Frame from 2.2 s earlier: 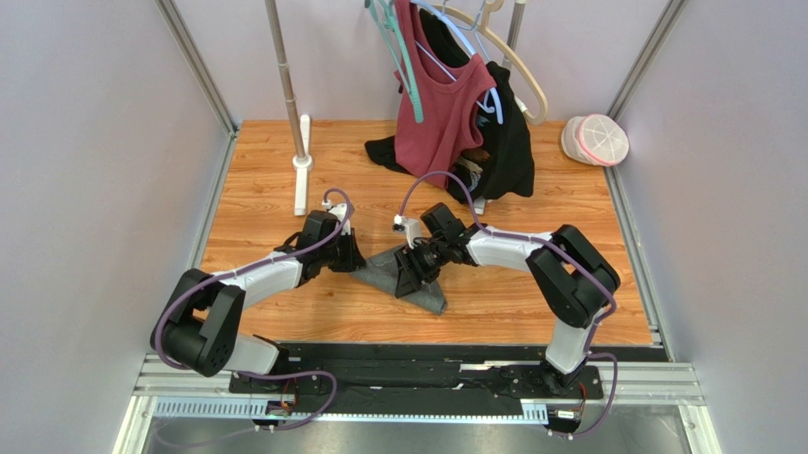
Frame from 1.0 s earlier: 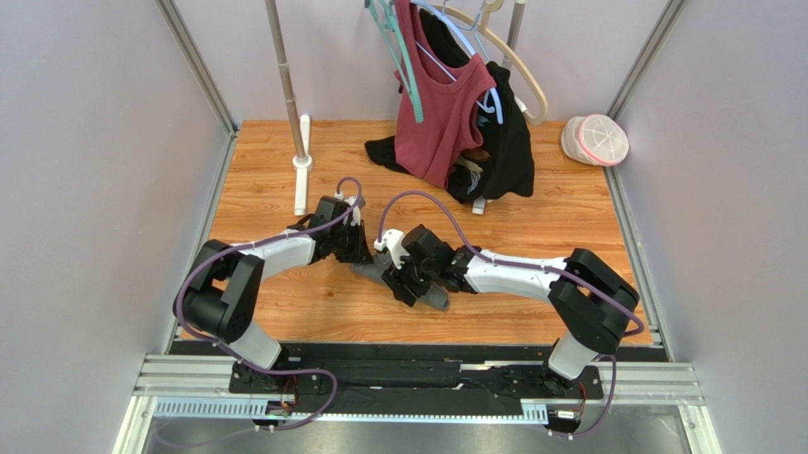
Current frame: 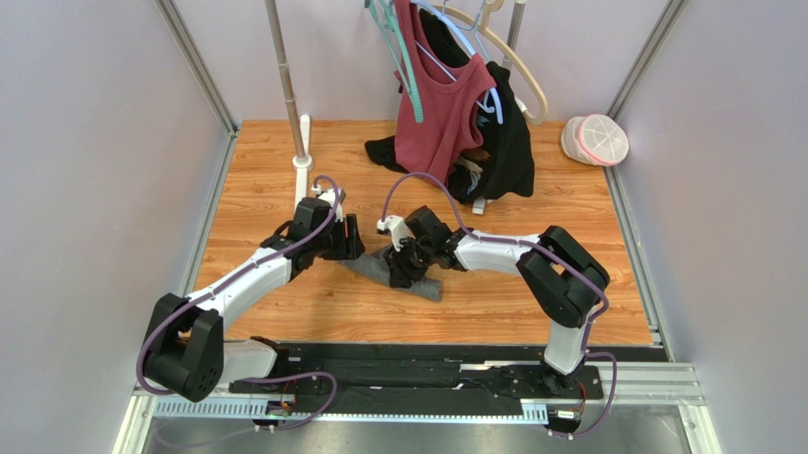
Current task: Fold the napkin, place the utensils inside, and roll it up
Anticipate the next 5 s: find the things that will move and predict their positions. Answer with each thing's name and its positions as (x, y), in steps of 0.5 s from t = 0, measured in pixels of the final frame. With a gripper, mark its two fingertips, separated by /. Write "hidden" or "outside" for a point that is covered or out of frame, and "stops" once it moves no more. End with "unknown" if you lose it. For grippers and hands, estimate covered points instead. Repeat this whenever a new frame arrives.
robot's left gripper: (344, 248)/(363, 248) (343, 256)/(361, 256) (358, 258)/(360, 258) (360, 257)/(362, 258) (360, 258)/(363, 258) (351, 250)/(368, 250) (338, 246)/(358, 246) (345, 253)/(361, 252) (357, 259)/(357, 259) (360, 254)/(361, 254) (361, 253)/(362, 253)

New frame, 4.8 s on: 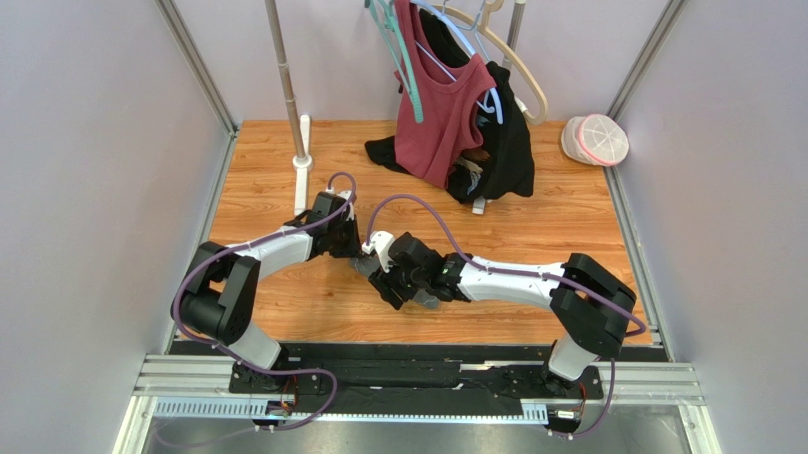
gray cloth napkin: (396, 281) (396, 278) (398, 271) (398, 267) (396, 268) (396, 267) (396, 267) (396, 267) (396, 267) (396, 266) (394, 251)
robot's left gripper: (361, 253)/(362, 253) (361, 253)/(362, 252) (346, 247)/(364, 246) (340, 242)/(359, 240) (357, 249)/(360, 249) (364, 246)/(364, 246) (365, 245)/(365, 245) (366, 244)/(366, 244) (366, 243)/(366, 243) (359, 240)/(372, 239) (325, 208)/(351, 203)
robot's right gripper: (384, 296)/(397, 278) (388, 292)/(399, 273) (390, 276)/(398, 266) (388, 270)/(394, 265) (385, 275)/(392, 270) (393, 272)/(407, 261) (391, 279)/(406, 260) (391, 279)/(404, 258) (390, 283)/(401, 262) (395, 270)/(403, 259) (392, 257)/(401, 251)

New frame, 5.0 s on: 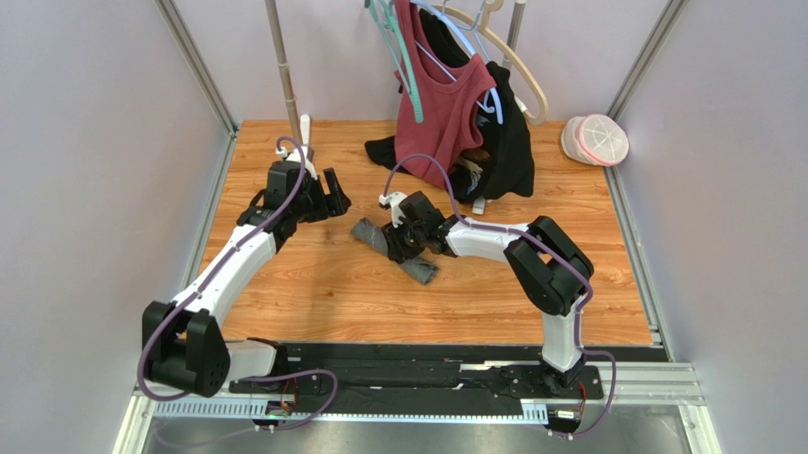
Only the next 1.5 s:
robot's left gripper: (324, 208)/(350, 202) (311, 214)/(338, 210) (297, 220)/(328, 217) (263, 215)/(300, 215)
robot's right gripper: (392, 256)/(401, 250) (382, 241)/(393, 237) (380, 242)/(406, 231) (436, 238)/(469, 227)

